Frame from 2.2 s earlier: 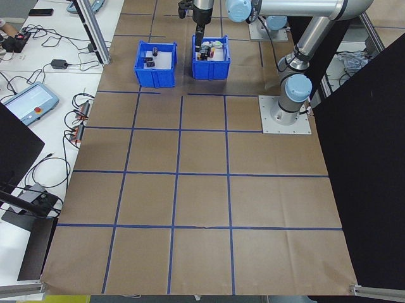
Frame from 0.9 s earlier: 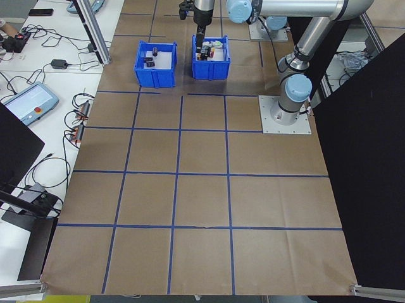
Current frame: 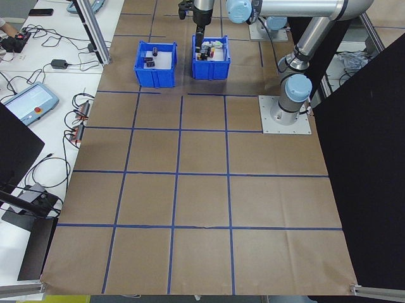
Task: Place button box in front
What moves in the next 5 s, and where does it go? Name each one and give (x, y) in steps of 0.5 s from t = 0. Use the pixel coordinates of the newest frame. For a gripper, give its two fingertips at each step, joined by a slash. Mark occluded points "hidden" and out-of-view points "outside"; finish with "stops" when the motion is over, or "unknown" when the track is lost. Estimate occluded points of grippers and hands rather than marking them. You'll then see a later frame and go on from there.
blue bin with colored buttons: (211, 59) (211, 59) (211, 59) (211, 59) (211, 59) (211, 59) (211, 59) (211, 59) (211, 59) (206, 58) (199, 57)
blue bin with dark parts: (156, 64) (156, 64) (156, 64) (156, 64) (156, 64) (156, 64) (156, 64) (154, 62) (151, 59) (149, 44) (147, 22)
robot's left gripper: (198, 52)/(199, 41) (199, 53)/(199, 41) (215, 56)/(204, 46) (240, 59)/(224, 54) (248, 57)/(231, 56) (244, 54)/(228, 54) (240, 53)/(225, 53) (234, 54)/(219, 53) (231, 57)/(219, 56) (224, 58)/(224, 58) (219, 52)/(219, 52)
robot's right gripper: outside outside (170, 9)/(156, 3) (177, 29)/(162, 27) (182, 44)/(166, 43) (180, 56)/(165, 55) (180, 62)/(167, 61) (174, 63)/(170, 62) (170, 59)/(170, 59) (164, 44)/(164, 44) (159, 17)/(159, 17)

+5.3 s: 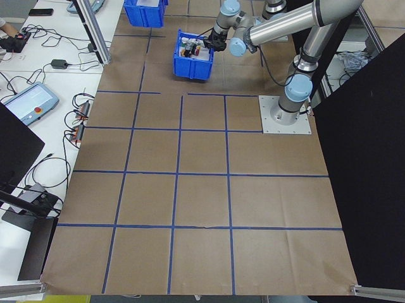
blue bin with colored buttons: (194, 56) (175, 65) (155, 74) (148, 63) (143, 54) stops
blue bin with dark parts: (146, 7) (162, 4) (179, 1) (184, 1) (190, 1) (196, 2) (203, 3) (208, 7) (210, 18) (212, 28) (213, 36)
robot's left gripper: (210, 54)/(210, 54) (195, 69)/(195, 69) (175, 71)/(175, 71) (166, 59)/(166, 59) (168, 51)/(153, 47) (173, 47)/(159, 42) (180, 49)/(166, 40) (202, 44)/(194, 32) (213, 46)/(213, 33) (214, 50)/(216, 37) (214, 51)/(215, 39)
robot's right gripper: (162, 1)/(162, 1) outside outside outside outside outside outside (212, 1)/(212, 1) (220, 13)/(220, 13) (225, 23)/(225, 23) (227, 28)/(227, 28)

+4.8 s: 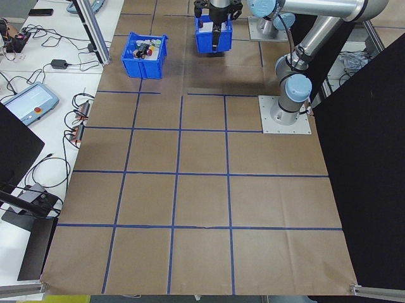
blue bin with dark parts: (213, 33) (212, 39) (211, 44) (211, 48) (212, 50) stops
robot's right gripper: (227, 26)/(227, 26) (226, 32)/(226, 32) (225, 41)/(225, 41) (225, 44)/(225, 44) (233, 45)/(219, 42) (232, 44)/(218, 41) (226, 32)/(211, 28) (216, 10)/(201, 4) outside outside outside

